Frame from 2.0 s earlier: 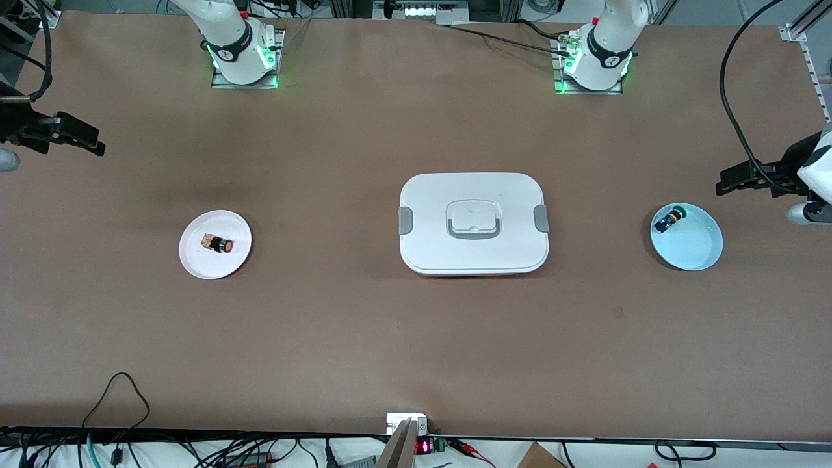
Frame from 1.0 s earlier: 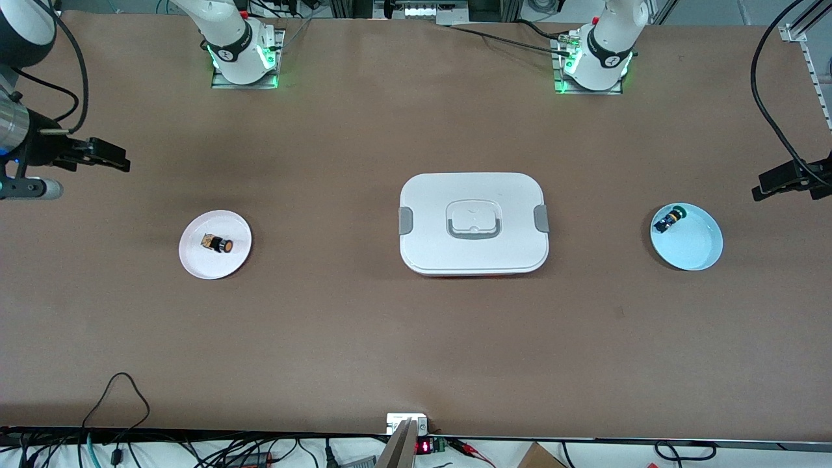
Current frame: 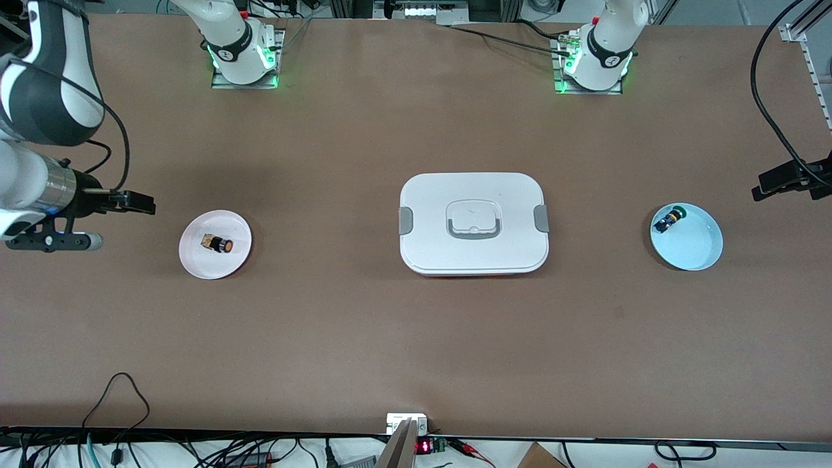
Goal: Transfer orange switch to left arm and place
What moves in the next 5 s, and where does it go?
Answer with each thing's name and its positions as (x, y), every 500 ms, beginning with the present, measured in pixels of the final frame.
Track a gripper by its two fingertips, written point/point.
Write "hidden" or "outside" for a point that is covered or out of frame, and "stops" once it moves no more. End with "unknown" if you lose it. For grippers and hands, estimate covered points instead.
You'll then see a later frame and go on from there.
orange and black switch: (217, 243) (217, 243) (217, 243) (217, 243) (217, 243) (217, 243) (217, 243) (217, 243) (217, 243) (217, 240) (222, 224)
robot's left gripper: (756, 196)/(810, 195) (756, 196)/(810, 195) (757, 196)/(811, 195) (757, 196)/(812, 195) (758, 195)/(812, 194) (761, 195)/(815, 194) (761, 195)/(815, 194) (763, 195)/(817, 194) (756, 195)/(812, 195) (736, 195)/(792, 197) (726, 189)/(782, 193)
robot's right gripper: (106, 209)/(151, 210) (122, 220)/(164, 222) (132, 231)/(173, 233) (161, 236)/(198, 241) (188, 239)/(222, 244) (193, 240)/(227, 245) (195, 239)/(227, 245) (199, 239)/(231, 245) (205, 240)/(229, 245) (201, 243)/(227, 245) (203, 230)/(234, 223)

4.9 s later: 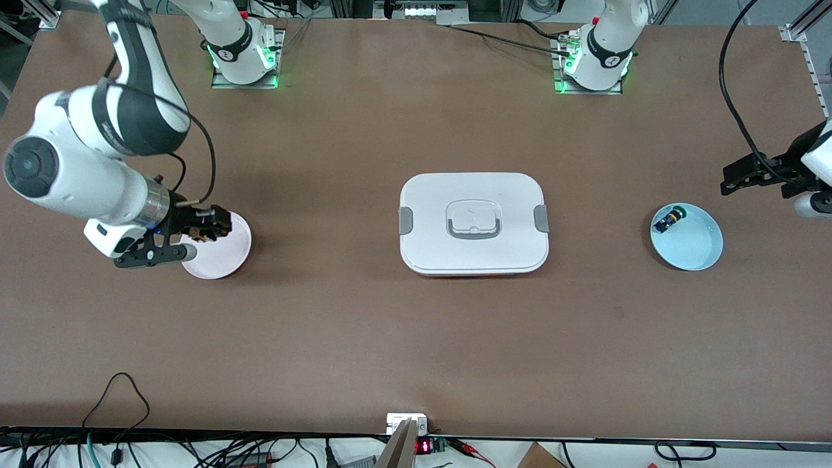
orange and black switch: (213, 227) (270, 202) (329, 175) (369, 159) (413, 156) (416, 157) (419, 158) (420, 160) (439, 170) (526, 182) (630, 194)
robot's left gripper: (724, 190)/(781, 193) (715, 188)/(772, 190) (683, 170)/(724, 173) (556, 166)/(561, 167) (443, 170)/(443, 162) (428, 167)/(428, 158) (420, 169)/(420, 160) (414, 169)/(415, 166) (425, 177)/(424, 173) (510, 191)/(514, 190) (620, 195)/(632, 194)
robot's right gripper: (197, 232)/(227, 227) (260, 214)/(284, 193) (331, 194)/(339, 156) (377, 181)/(376, 138) (425, 178)/(420, 135) (429, 178)/(424, 136) (430, 179)/(426, 137) (430, 180)/(426, 138) (426, 189)/(422, 134) (407, 194)/(406, 134) (333, 216)/(333, 165)

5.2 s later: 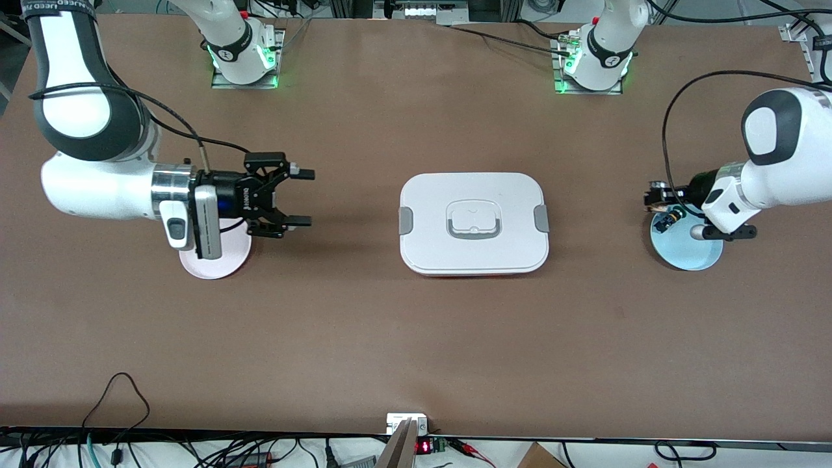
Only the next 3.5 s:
orange and black switch: (658, 198) (690, 225) (697, 234) stops
robot's left gripper: (646, 201)/(660, 201) (688, 229)/(704, 229) (689, 235)/(705, 236) (688, 240)/(715, 242) (693, 250)/(735, 254) (697, 192)/(751, 195) (690, 162)/(741, 164) (680, 160)/(732, 162)
robot's right gripper: (310, 219)/(314, 177) (236, 210)/(264, 194) (111, 193)/(162, 188) (66, 184)/(113, 190) (63, 181)/(112, 187) (57, 175)/(106, 180) (59, 167)/(108, 171) (49, 158)/(99, 162)

